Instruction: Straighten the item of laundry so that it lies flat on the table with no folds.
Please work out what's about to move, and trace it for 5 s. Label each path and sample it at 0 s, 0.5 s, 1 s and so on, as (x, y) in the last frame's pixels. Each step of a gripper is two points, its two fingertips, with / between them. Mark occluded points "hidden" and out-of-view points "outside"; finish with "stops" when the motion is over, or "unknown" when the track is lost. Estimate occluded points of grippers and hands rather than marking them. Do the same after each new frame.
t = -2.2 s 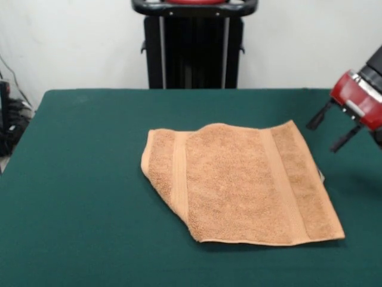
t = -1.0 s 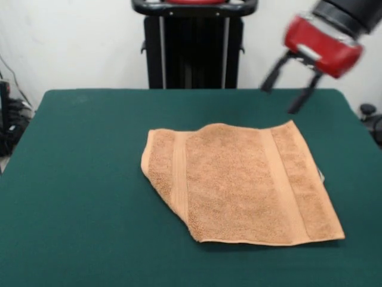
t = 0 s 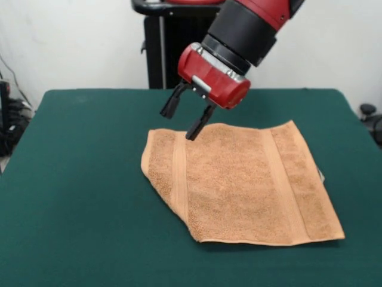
gripper: (184, 135)/(165, 119) (178, 145)/(159, 130) (137, 154)/(118, 138) (152, 175)/(131, 160) (152, 196)/(130, 181) (106, 204)/(85, 189) (118, 218)/(97, 204) (149, 227)/(127, 214) (171, 230)/(148, 217) (192, 228)/(168, 215) (187, 218)/(165, 205)

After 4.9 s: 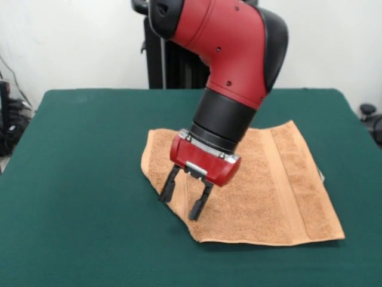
orange towel: (241, 184) (241, 184) (241, 185) (241, 185) (241, 185) (242, 185) (245, 183) (249, 181) (251, 178) (248, 179) (247, 179)
gripper: (191, 221)/(169, 208) (180, 215)/(159, 202) (182, 216)/(162, 203) (199, 226)/(179, 214) (195, 228)/(176, 215) (197, 227)/(179, 213) (208, 223)/(191, 210) (228, 213)/(217, 205) (228, 197)/(228, 197) (205, 189)/(205, 189) (154, 174)/(154, 174)

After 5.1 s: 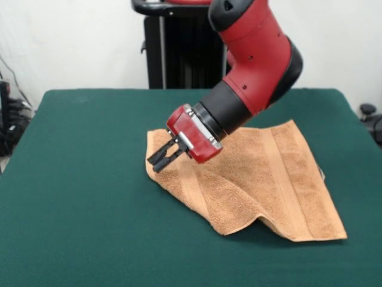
gripper: (151, 168)/(151, 168) (137, 168)/(137, 168) (115, 185)/(115, 185) (117, 207)/(117, 207) (117, 210)/(117, 210) (119, 211)/(119, 211) (126, 211)/(126, 211) (188, 219)/(188, 219) (202, 222)/(202, 222) (204, 221)/(204, 221) (222, 213)/(222, 213)

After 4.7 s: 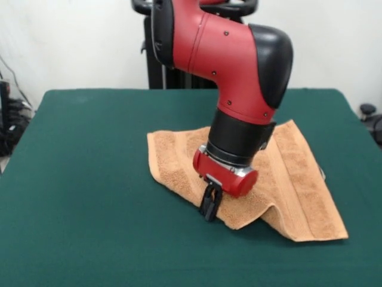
orange towel: (250, 179) (253, 176) (257, 169) (264, 150) (269, 130) stops
gripper: (204, 221)/(204, 221) (223, 213)/(223, 213) (239, 197)/(239, 197) (258, 173)/(258, 173) (259, 122)/(259, 122) (199, 124)/(199, 124) (129, 164)/(129, 164) (100, 165)/(100, 165) (98, 168)/(98, 168) (104, 170)/(104, 170) (143, 165)/(143, 165)

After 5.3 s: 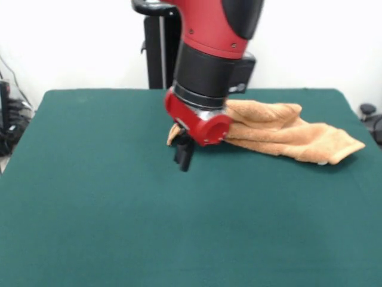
gripper: (178, 168)/(178, 168) (216, 174)/(216, 174) (242, 159)/(242, 159) (252, 125)/(252, 125) (234, 121)/(234, 121) (229, 127)/(229, 127) (230, 133)/(230, 133) (222, 136)/(222, 136) (227, 131)/(227, 131) (239, 128)/(239, 128) (240, 129)/(240, 129)

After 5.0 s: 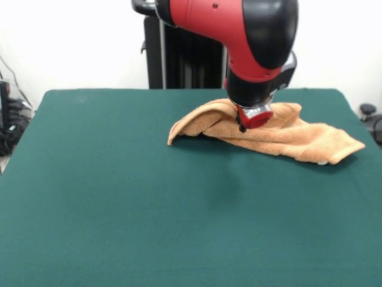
gripper: (239, 129)/(239, 129) (235, 131)/(235, 131) (240, 135)/(240, 135) (250, 146)/(242, 129) (250, 143)/(243, 126) (257, 129)/(250, 112) (254, 122)/(247, 105) (257, 126)/(250, 109) (258, 130)/(252, 113) (256, 128)/(252, 118) (254, 125)/(254, 125)

